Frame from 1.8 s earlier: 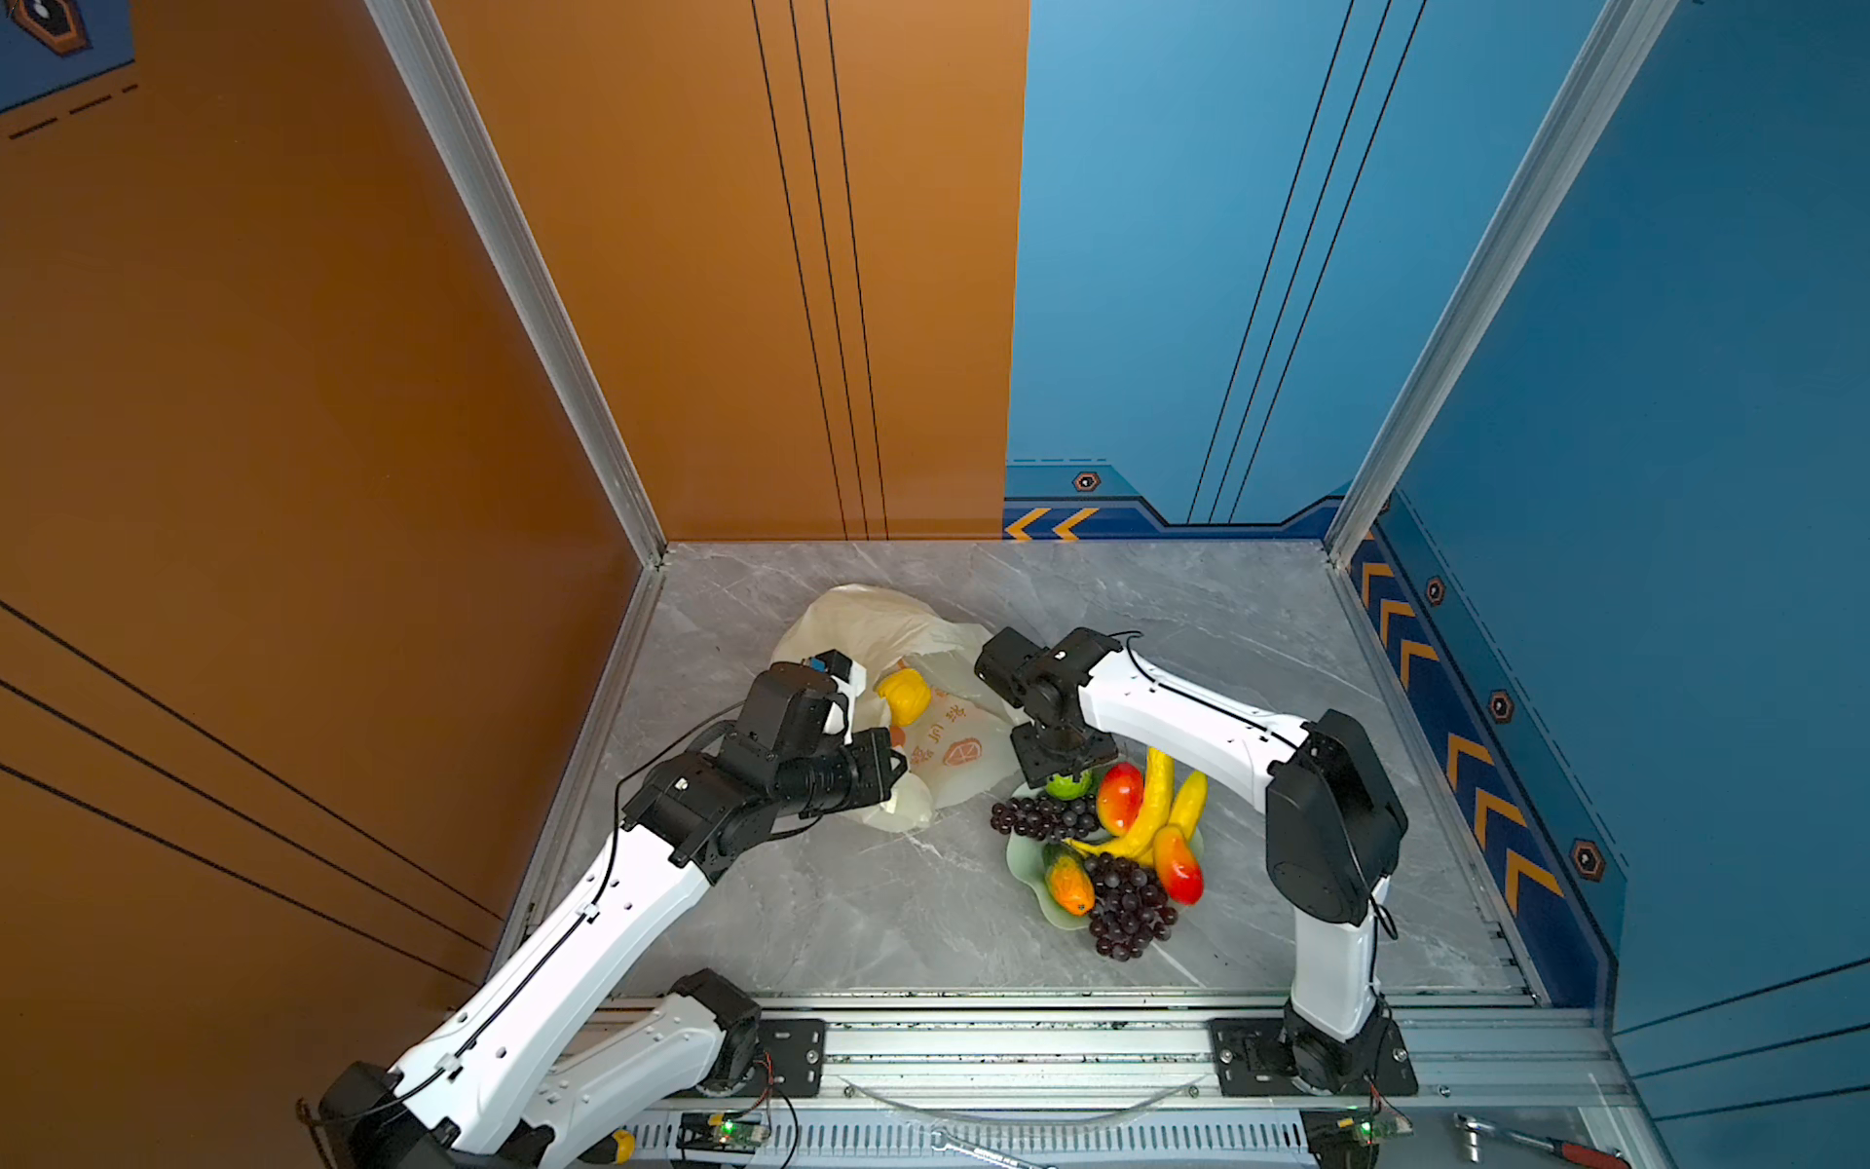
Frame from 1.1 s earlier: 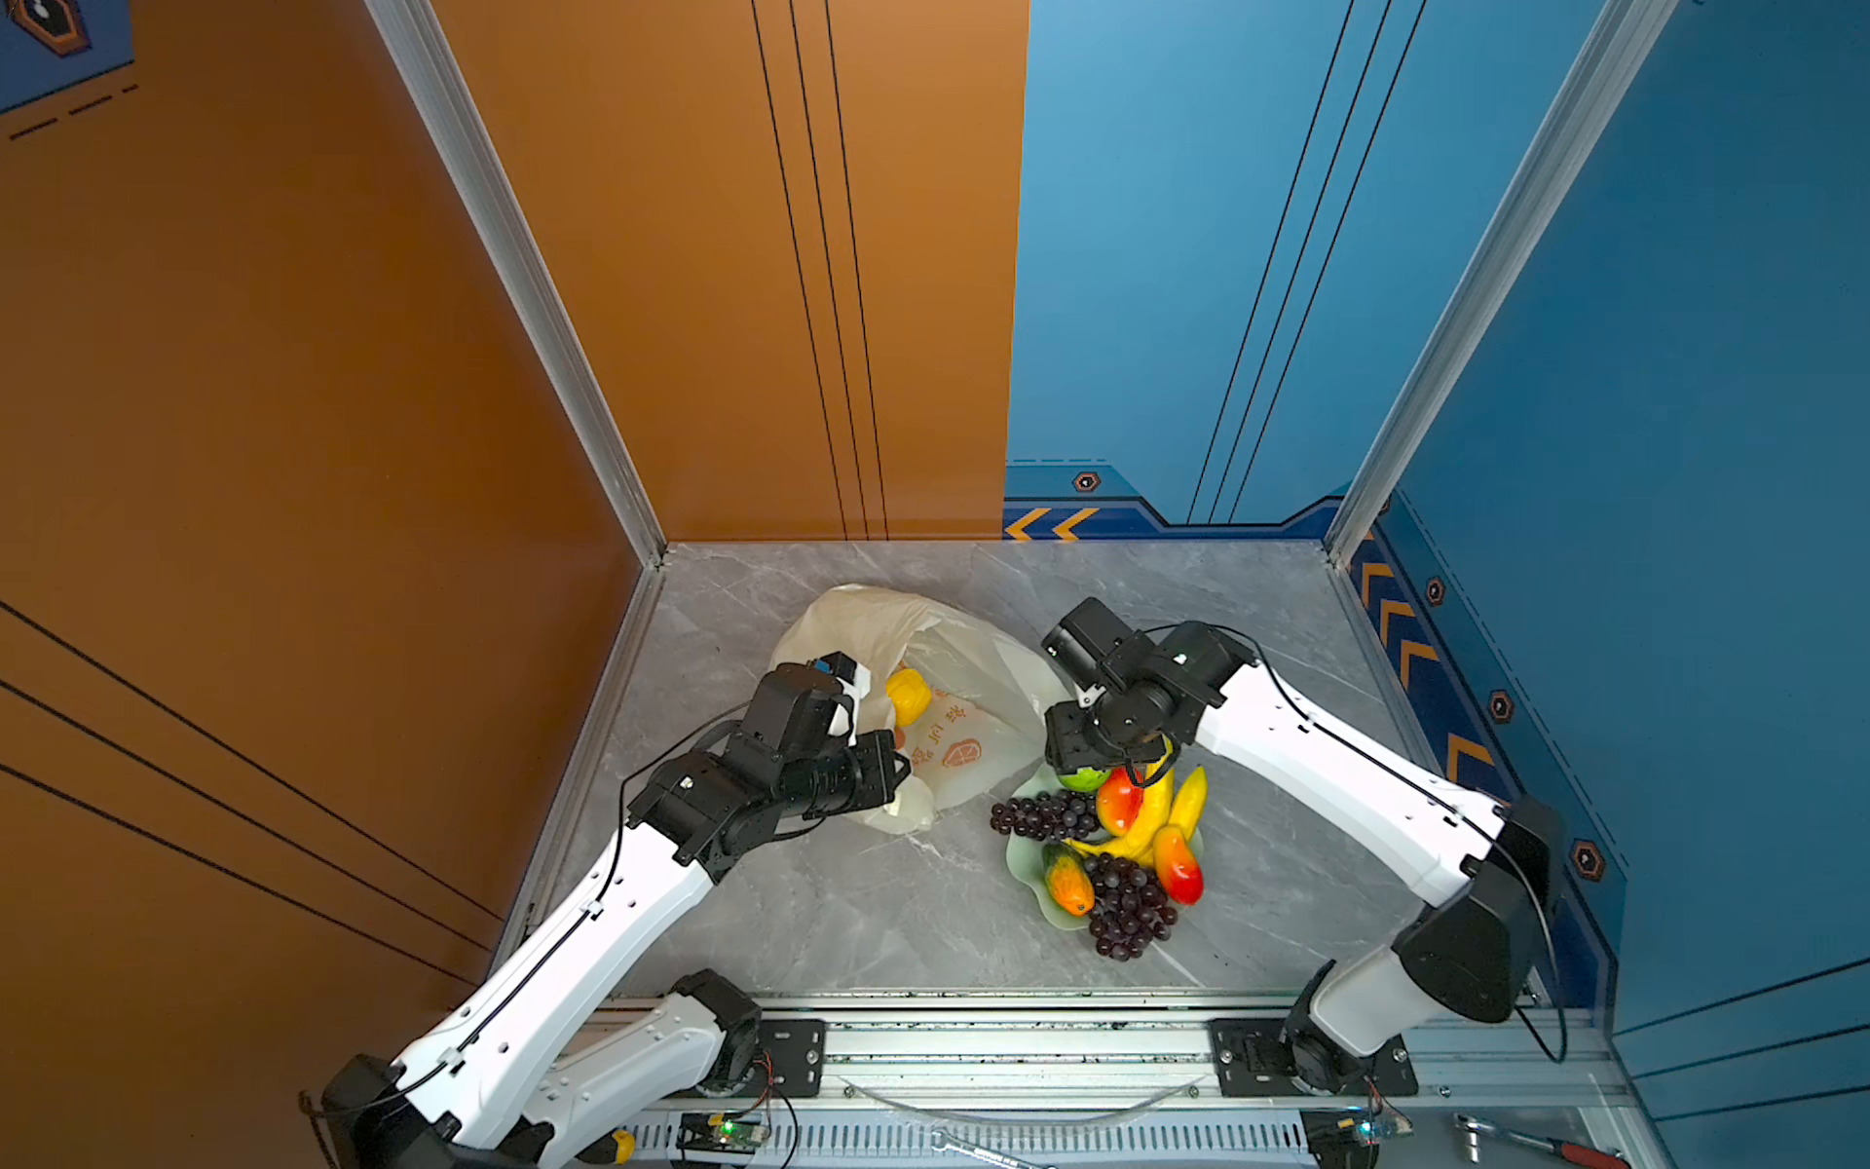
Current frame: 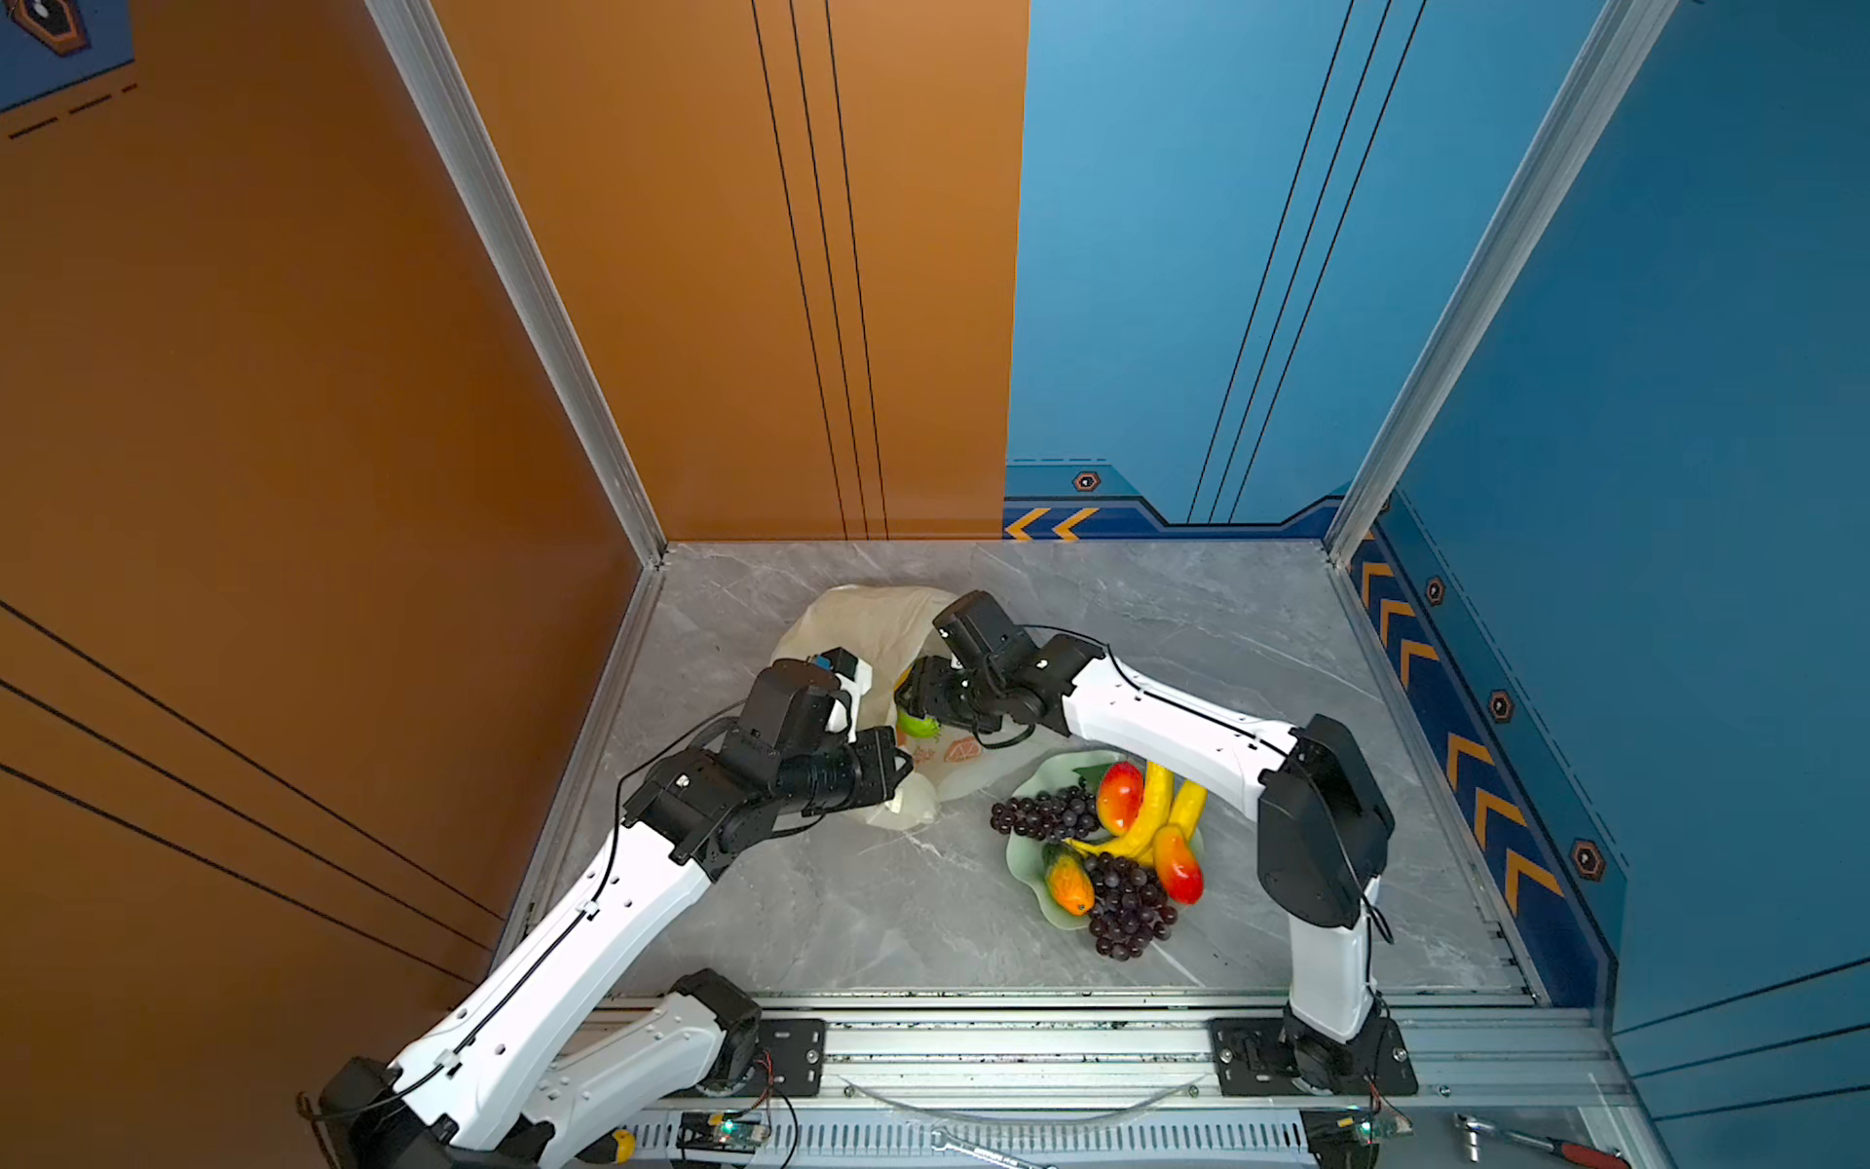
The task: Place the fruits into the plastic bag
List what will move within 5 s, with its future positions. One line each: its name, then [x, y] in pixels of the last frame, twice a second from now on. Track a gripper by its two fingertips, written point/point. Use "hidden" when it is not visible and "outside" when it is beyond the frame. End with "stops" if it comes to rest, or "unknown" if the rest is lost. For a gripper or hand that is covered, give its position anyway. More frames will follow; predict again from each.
robot's right gripper: [902, 697]/[943, 708] [841, 652]/[887, 687] [839, 653]/[887, 689] [854, 652]/[909, 686] [901, 686]/[971, 709] [996, 739]/[1080, 744] [1101, 779]/[1186, 779] [1087, 785]/[1151, 783] [1081, 790]/[1142, 786] [1079, 798]/[1133, 792] [1086, 797]/[1123, 793]

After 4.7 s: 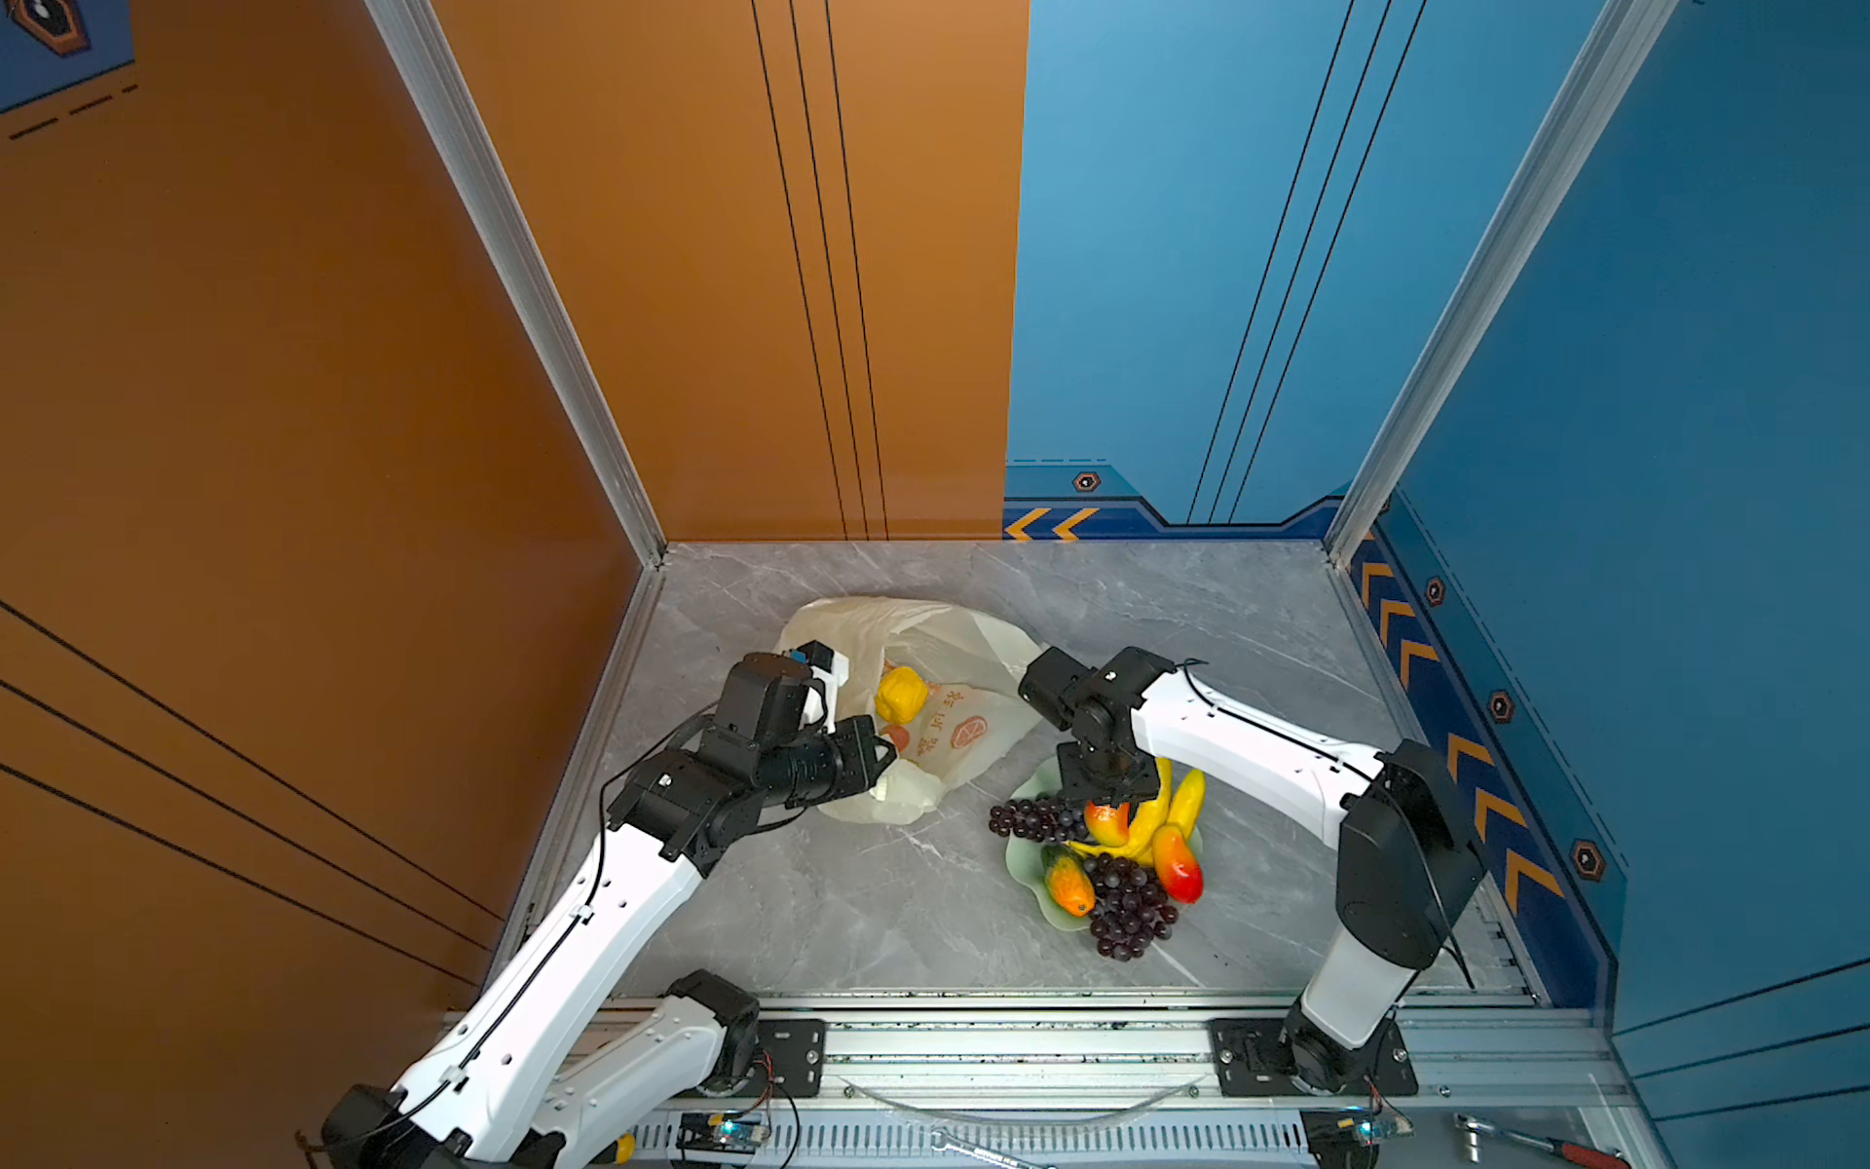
red-yellow mango: [1107, 810] [1107, 807] [1087, 751] [967, 716] [925, 708] [896, 705] [889, 708] [881, 710] [872, 710] stops
robot's right gripper: [1082, 800]/[1127, 794] [1087, 791]/[1124, 787] [1070, 724]/[1105, 732] [957, 686]/[983, 703] [910, 683]/[934, 700] [882, 683]/[908, 698] [852, 682]/[890, 704] [858, 667]/[903, 695] [892, 639]/[943, 662] [938, 633]/[995, 651] [967, 632]/[1039, 653]

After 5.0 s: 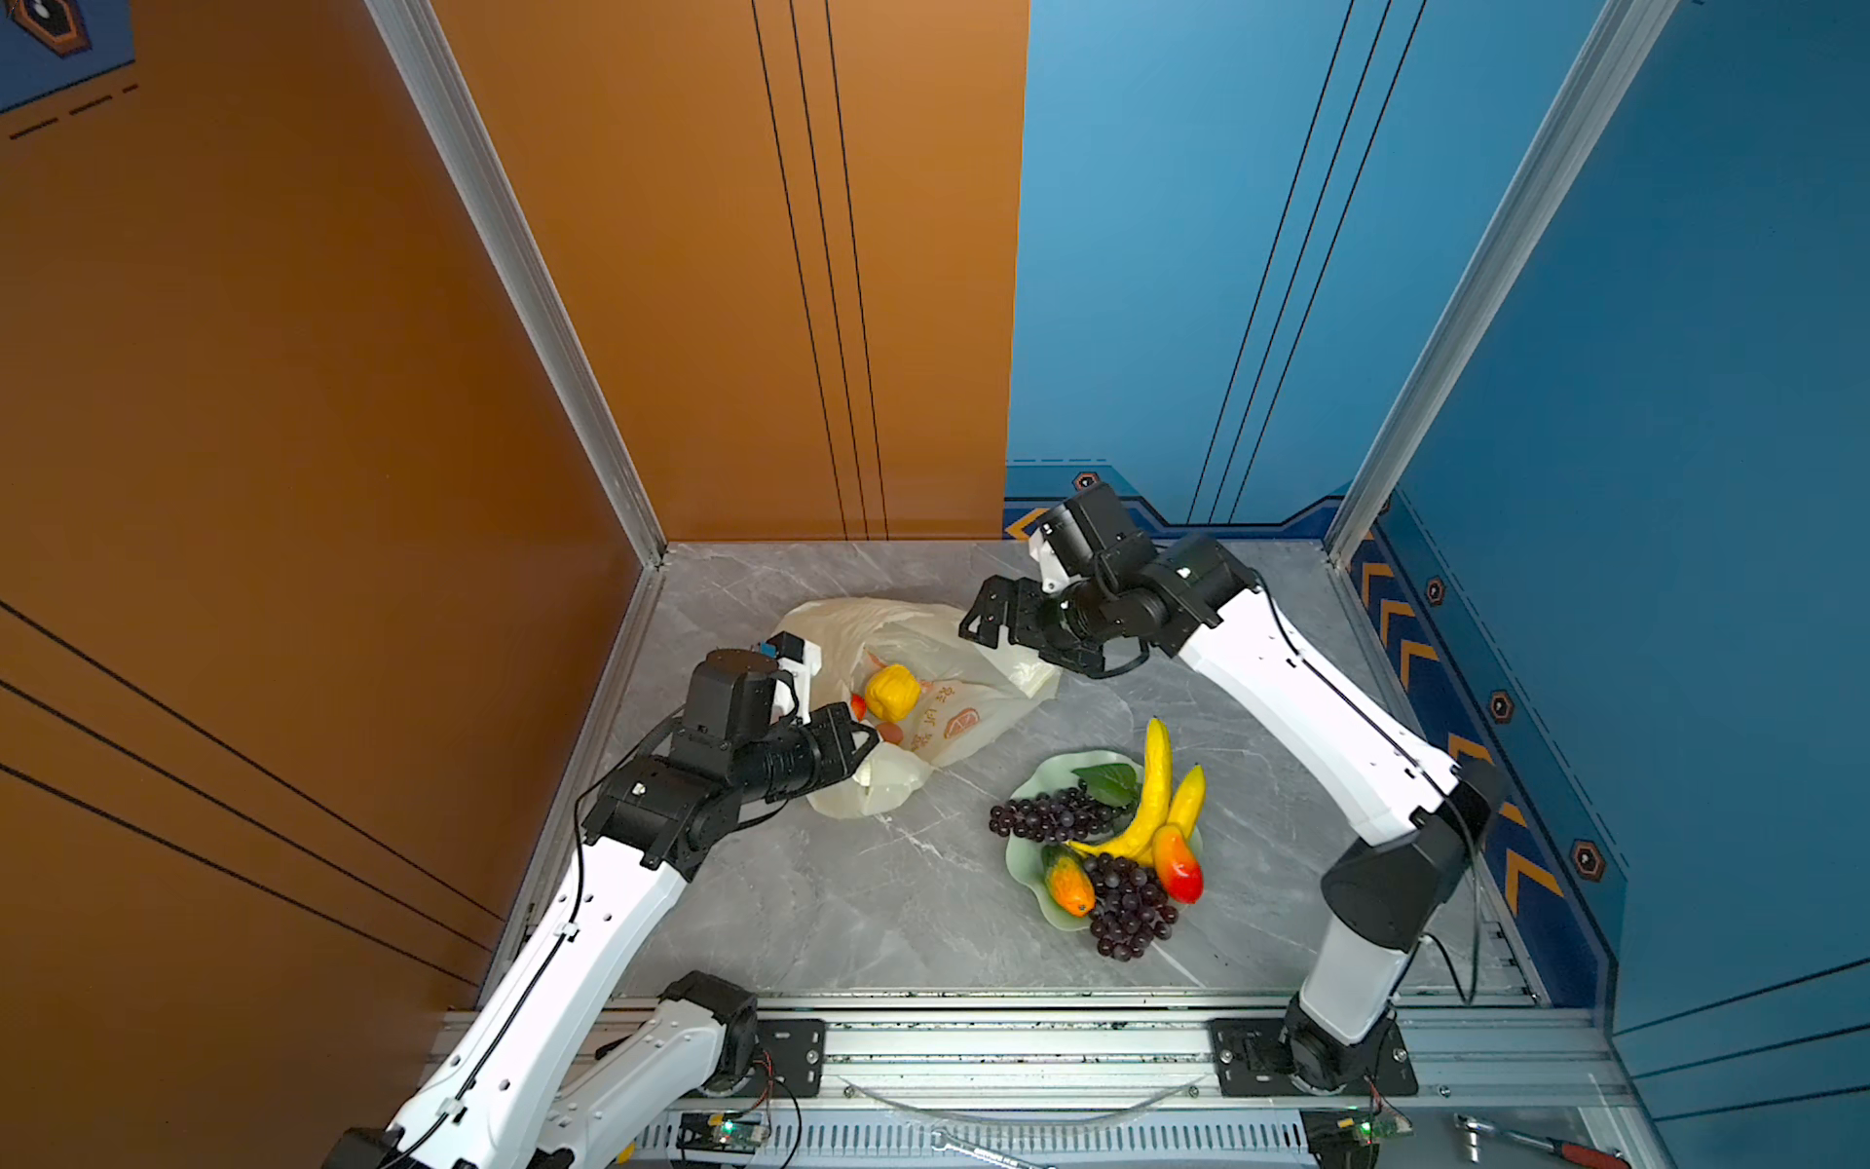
orange-green papaya: [1066, 880] [1066, 880] [1066, 880] [1067, 880] [1071, 880] [1075, 877] [1084, 868] [1102, 850] [1072, 798] [988, 738] [915, 693]
robot's right gripper: [967, 631]/[1039, 653] [1055, 743]/[1141, 743] [1042, 886]/[1104, 836] [1053, 902]/[1098, 859] [1063, 898]/[1101, 863] [1068, 894]/[1087, 876] [1070, 882]/[1090, 866] [1095, 863]/[1117, 852] [1086, 784]/[1105, 786] [994, 716]/[1011, 721] [911, 702]/[929, 705]

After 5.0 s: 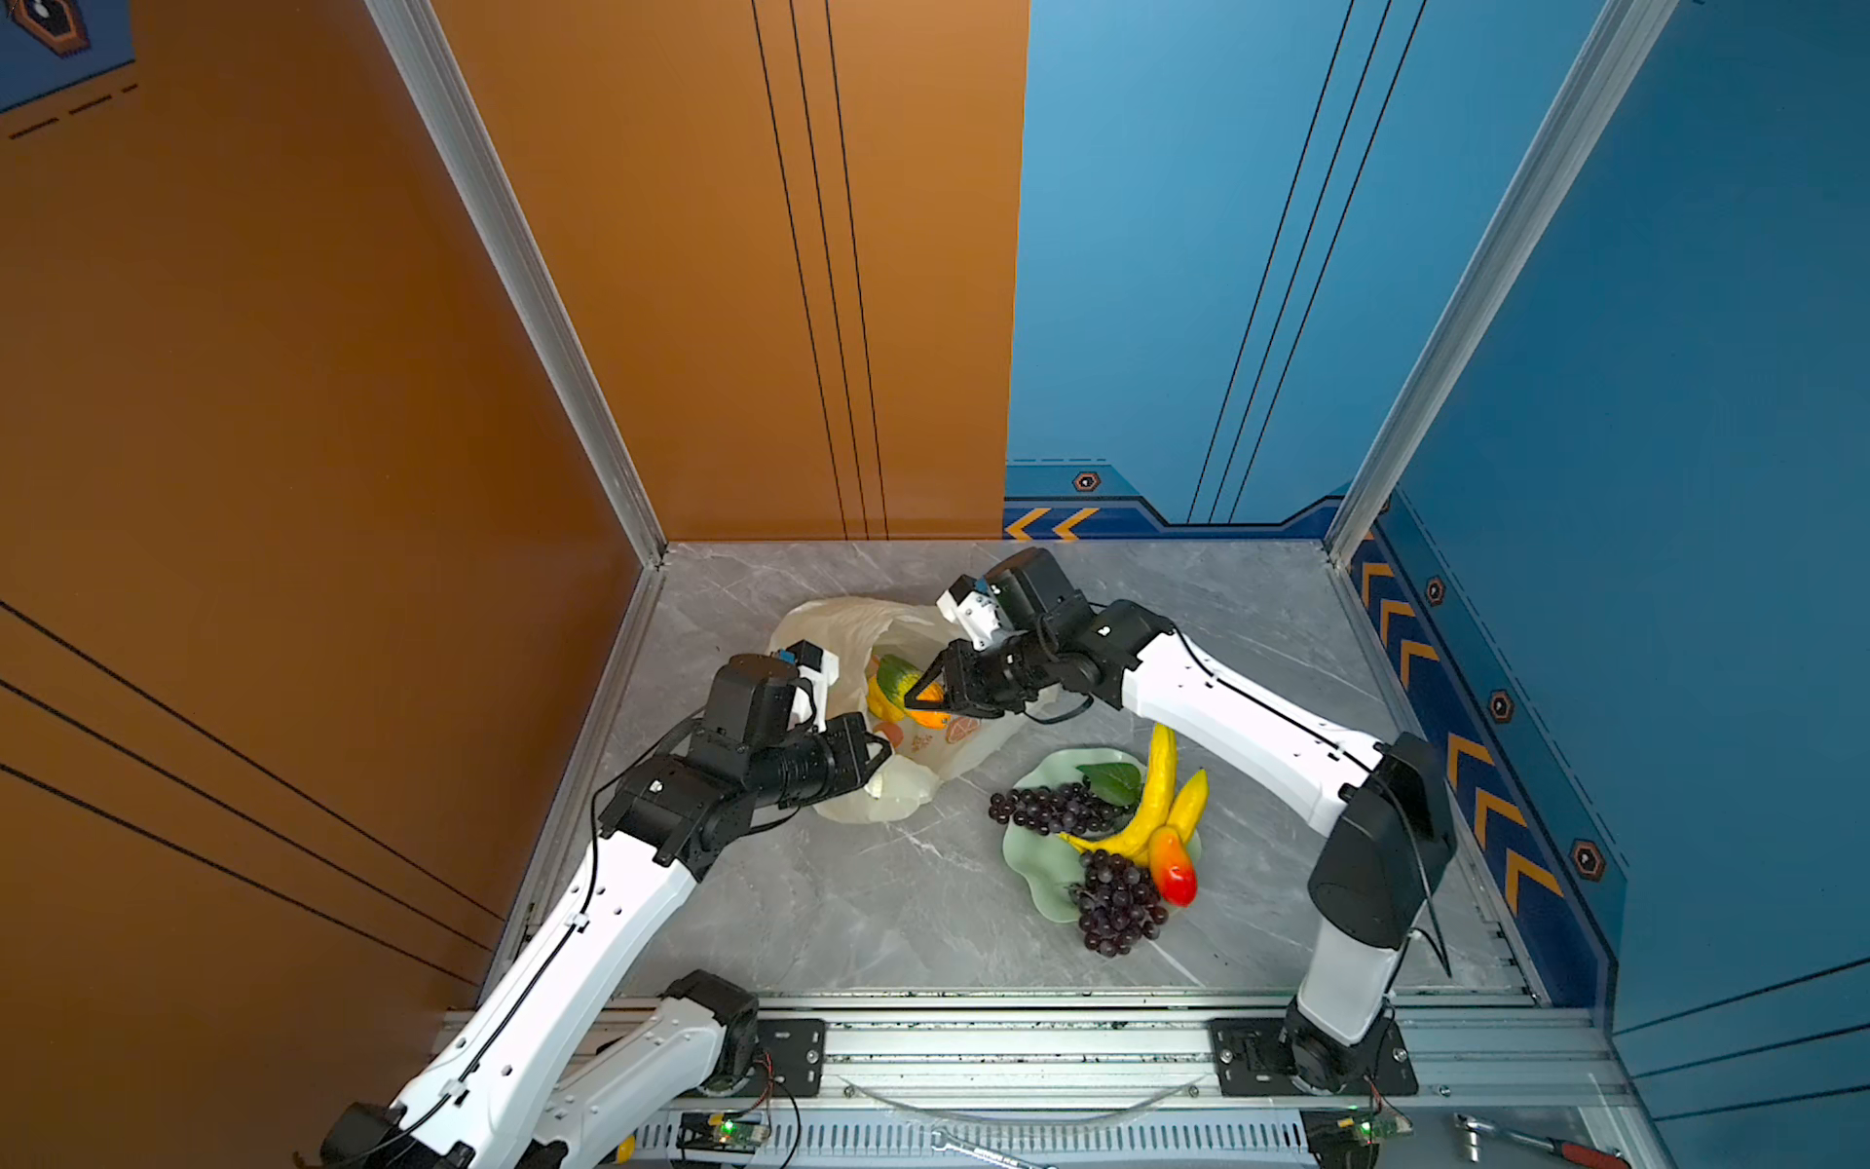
orange-green papaya: [915, 693] [888, 681] [888, 681] [883, 700] stops
robot's right gripper: [911, 702]/[929, 705] [880, 681]/[899, 683] [876, 681]/[896, 683] [861, 690]/[893, 692] [855, 695]/[902, 698] [856, 694]/[905, 697] [893, 648]/[947, 649] [919, 633]/[988, 636] [1023, 708]/[1106, 713] [1171, 824]/[1251, 835] [1155, 854]/[1216, 864]

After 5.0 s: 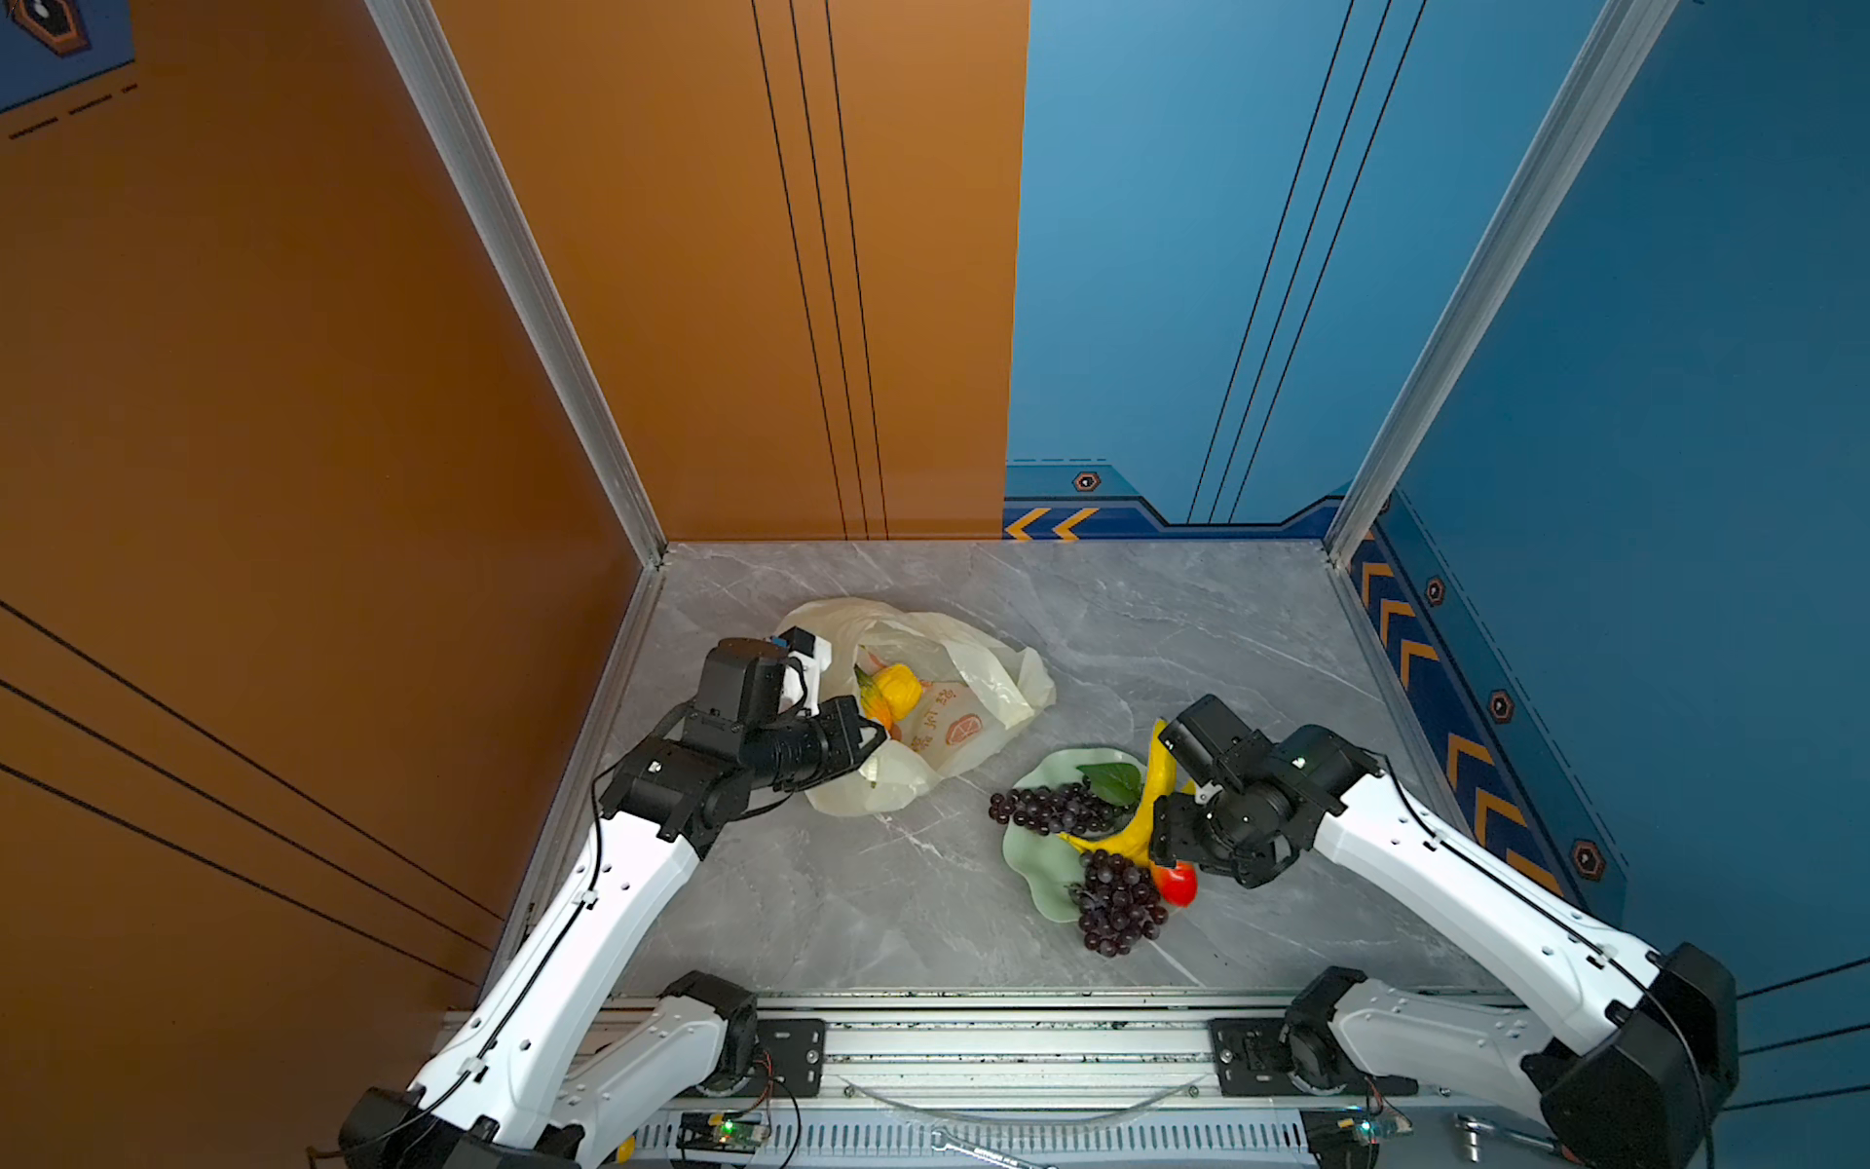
red-orange mango: [1172, 868] [1173, 872] [1176, 866] [1179, 847] [1136, 807] [1017, 746] [930, 711] [896, 703] [885, 716] hidden hidden
robot's right gripper: [1155, 854]/[1216, 864] [1147, 861]/[1199, 869] [1153, 865]/[1188, 871] [1155, 858]/[1190, 864] [1131, 783]/[1162, 794] [976, 732]/[1000, 747] [909, 711]/[932, 723] [865, 693]/[888, 702] [842, 694]/[885, 710] [854, 680]/[901, 697] [890, 654]/[955, 659]

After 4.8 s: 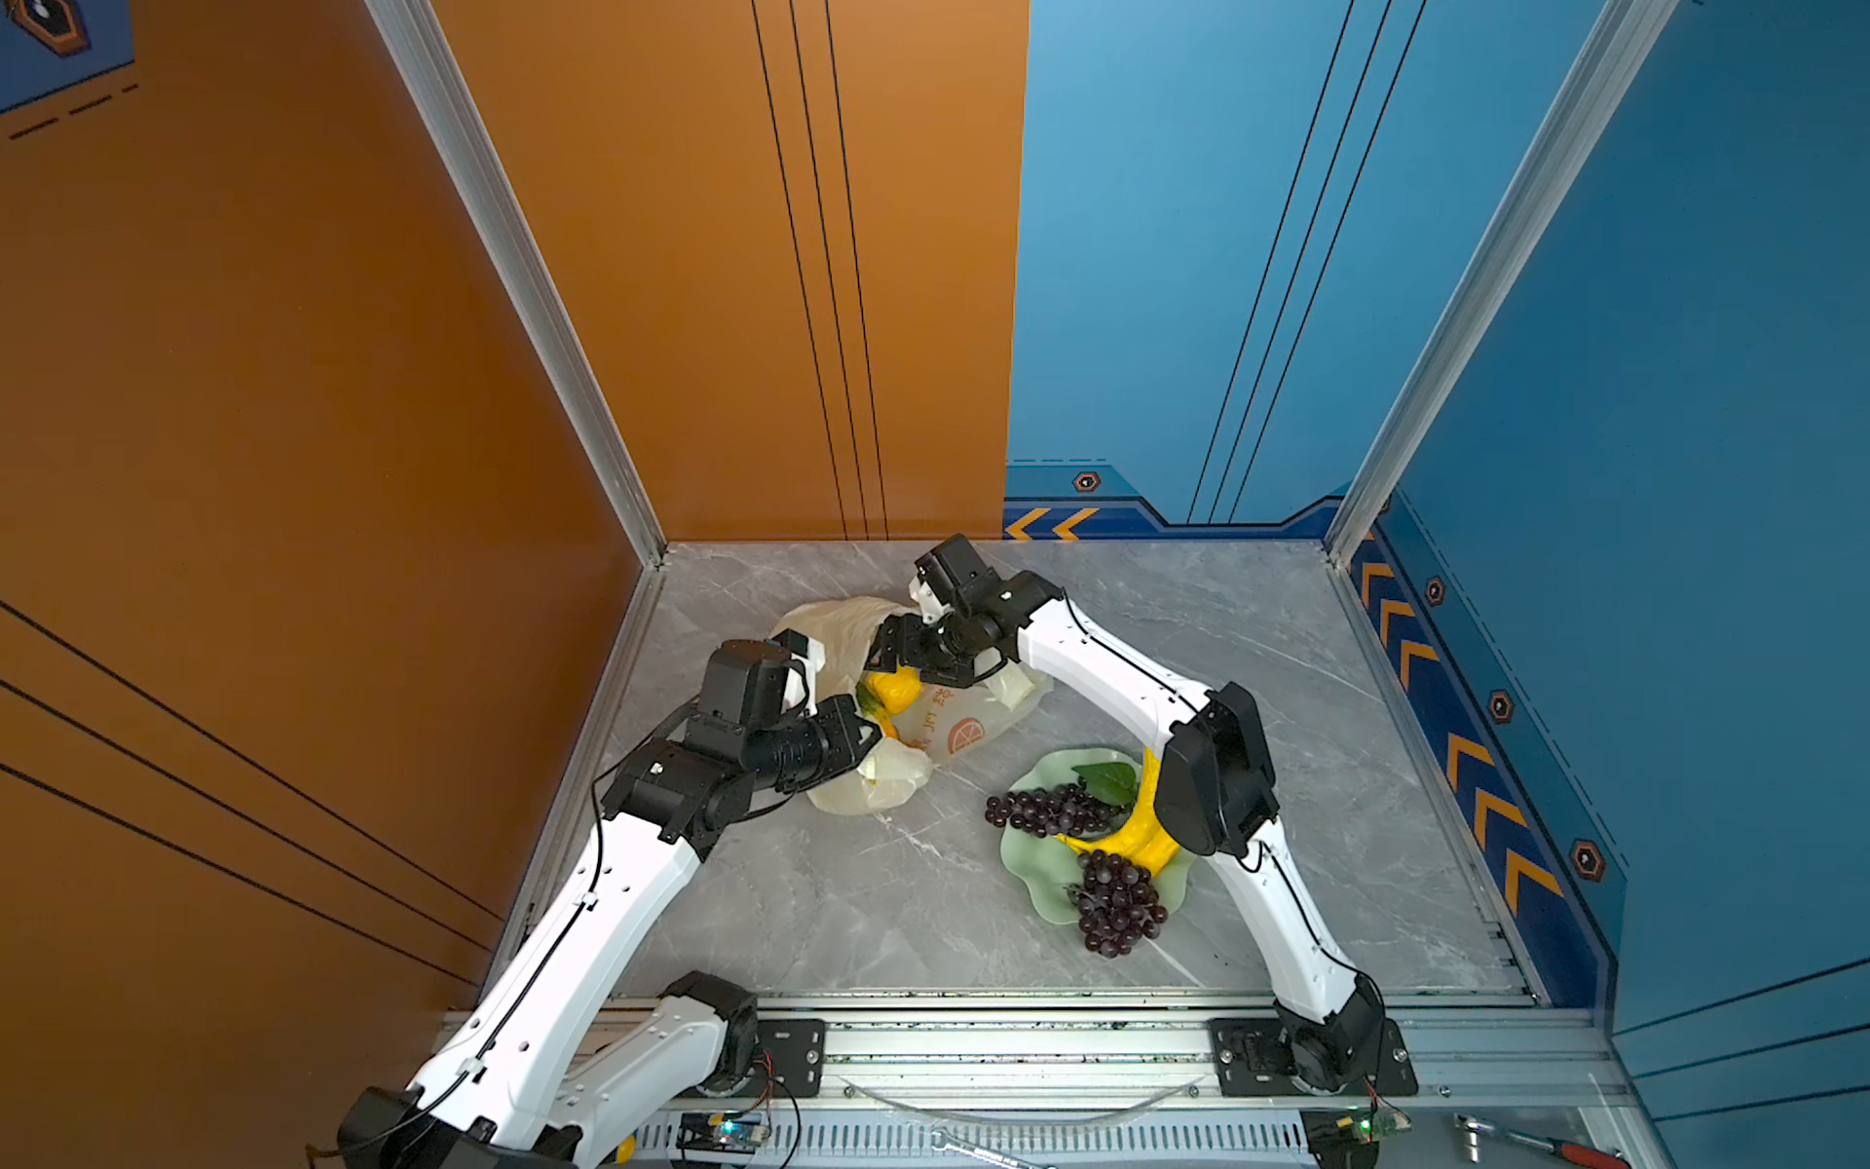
yellow bananas: [1151, 810] [1151, 810] [1151, 810] [1151, 810] [1151, 810] [1151, 810] [1147, 805] [1127, 797] stops
robot's right gripper: [869, 663]/[921, 676] [941, 632]/[1007, 632] [915, 645]/[981, 649] [952, 734]/[1027, 737] [1104, 854]/[1194, 863] [1103, 861]/[1182, 891] [1088, 866]/[1158, 898] [1067, 850]/[1132, 881] [1073, 859]/[1120, 880] [1085, 856]/[1115, 870] [1095, 840]/[1120, 853]

